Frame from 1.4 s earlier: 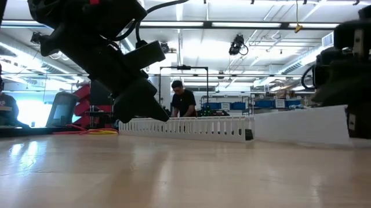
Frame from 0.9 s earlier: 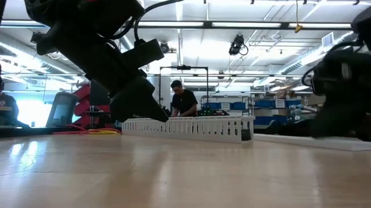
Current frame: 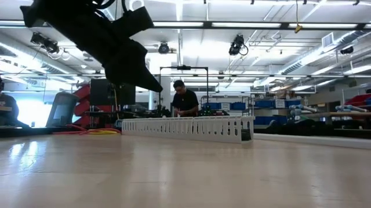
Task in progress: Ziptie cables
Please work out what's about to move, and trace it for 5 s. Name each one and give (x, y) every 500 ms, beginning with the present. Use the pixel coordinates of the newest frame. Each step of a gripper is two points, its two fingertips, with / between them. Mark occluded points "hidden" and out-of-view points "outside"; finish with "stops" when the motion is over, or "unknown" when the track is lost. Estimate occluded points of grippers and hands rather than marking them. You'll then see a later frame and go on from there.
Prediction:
long white duct cover: (310, 140) (310, 140) (310, 140) (310, 140) (310, 140) (310, 140) (309, 140) (306, 138) (299, 132) (283, 129) (267, 126)
robot's left gripper: (161, 89)/(161, 89) (159, 86)/(159, 86) (158, 86)/(158, 86) (156, 88)/(156, 88) (165, 93)/(165, 93) (180, 94)/(180, 94) (158, 102)/(158, 102) (158, 101)/(158, 101) (158, 101)/(158, 101) (159, 96)/(159, 96) (135, 75)/(135, 75)
robot's right gripper: outside outside outside (325, 103)/(332, 95) (288, 73)/(290, 72) (278, 102)/(280, 103) (271, 133)/(278, 133) (271, 144)/(271, 144) (260, 110)/(260, 110) (231, 65)/(231, 65) (228, 89)/(228, 89)

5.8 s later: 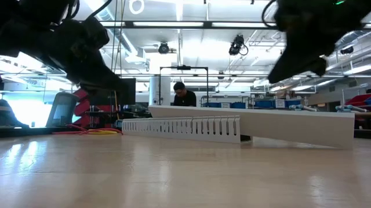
robot's left gripper: (128, 88)/(128, 88) (135, 83)/(135, 83) (136, 84)/(136, 86) (138, 99)/(138, 102) (139, 104)/(138, 106) (137, 107)/(136, 108) (134, 110)/(133, 111) (134, 110)/(133, 111) (131, 111)/(130, 113) (126, 99)/(126, 100) (125, 98)/(124, 99)
robot's right gripper: (268, 80)/(268, 80) (325, 58)/(325, 58) (283, 53)/(283, 60) outside/(274, 9) (308, 51)/(308, 52) (268, 74)/(271, 76) (255, 115)/(262, 112) (263, 142)/(264, 141) (259, 98)/(259, 98) (274, 92)/(274, 93) (251, 139)/(252, 140)

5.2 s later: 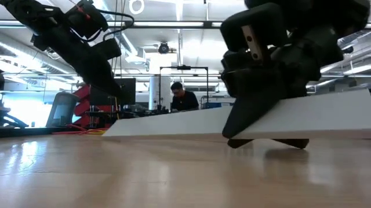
long white duct cover: (254, 120) (248, 123) (241, 126) (239, 126) (248, 124) (260, 126) (257, 137) (253, 145) stops
robot's left gripper: (125, 98)/(125, 97) (117, 111)/(111, 108) (121, 135)/(118, 137) (118, 140)/(117, 140) (116, 141)/(116, 141) (118, 140)/(118, 140) (118, 140)/(117, 140) (116, 141)/(116, 141) (118, 140)/(118, 140) (128, 132)/(128, 132) (168, 85)/(167, 86)
robot's right gripper: (229, 144)/(232, 149) (212, 139)/(212, 140) (215, 139)/(216, 141) (223, 134)/(226, 140) (252, 154)/(255, 158) (276, 137)/(278, 140) (261, 140)/(263, 143) (259, 137)/(264, 147) (277, 141)/(281, 150) (326, 81)/(331, 92) (318, 100)/(328, 108)

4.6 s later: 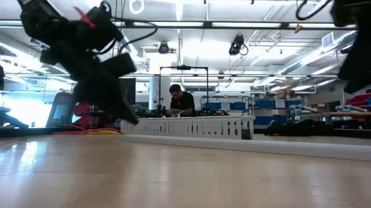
robot's left gripper: (136, 124)/(136, 124) (170, 82)/(170, 82) (172, 79)/(169, 83) (172, 80)/(167, 85) (165, 89)/(157, 94) (147, 66)/(141, 68) (133, 61)/(127, 61) (127, 56)/(120, 54) stops
robot's right gripper: (341, 78)/(346, 90) (310, 105)/(321, 113) (283, 107)/(294, 113) (262, 102)/(274, 110) (210, 59)/(217, 67) (167, 57)/(172, 61) (120, 94)/(126, 96) (124, 125)/(140, 129) (127, 142)/(146, 141) (118, 130)/(139, 132) (132, 148)/(152, 144)

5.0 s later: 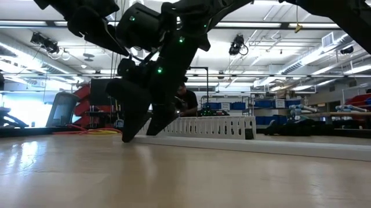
long white duct cover: (249, 146) (249, 146) (249, 146) (249, 145) (249, 146) (252, 145) (257, 144) (252, 144) (252, 144) (257, 144) (263, 144)
robot's left gripper: (128, 56)/(123, 54) (137, 65)/(132, 64) (140, 75)/(135, 75) (140, 75)/(135, 74) (140, 75)/(135, 73) (140, 75)/(135, 74) (140, 75)/(135, 74) (140, 75)/(134, 74) (141, 94)/(132, 92) (145, 95)/(136, 92) (147, 93)/(140, 90)
robot's right gripper: (132, 148)/(152, 144) (133, 151)/(153, 146) (134, 152)/(152, 147) (136, 153)/(152, 147) (135, 153)/(150, 147) (143, 146)/(154, 140) (157, 143)/(166, 138) (137, 131)/(154, 127) (161, 124)/(172, 117) (181, 126)/(188, 121) (179, 92)/(188, 100)

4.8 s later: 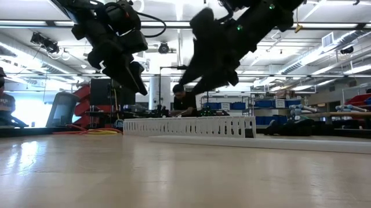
robot's left gripper: (146, 94)/(137, 92) (149, 92)/(141, 89) (149, 91)/(142, 89) (150, 91)/(142, 89) (149, 91)/(142, 89) (150, 91)/(143, 88) (151, 90)/(144, 87) (151, 90)/(144, 87) (151, 90)/(145, 87) (152, 90)/(144, 89) (155, 87)/(148, 86)
robot's right gripper: (181, 86)/(191, 95) (172, 116)/(182, 118) (179, 139)/(189, 139) (181, 142)/(191, 141) (177, 140)/(190, 141) (185, 136)/(195, 136) (193, 151)/(203, 147) (196, 158)/(205, 154) (196, 159)/(205, 155) (196, 159)/(204, 155) (204, 141)/(210, 140)

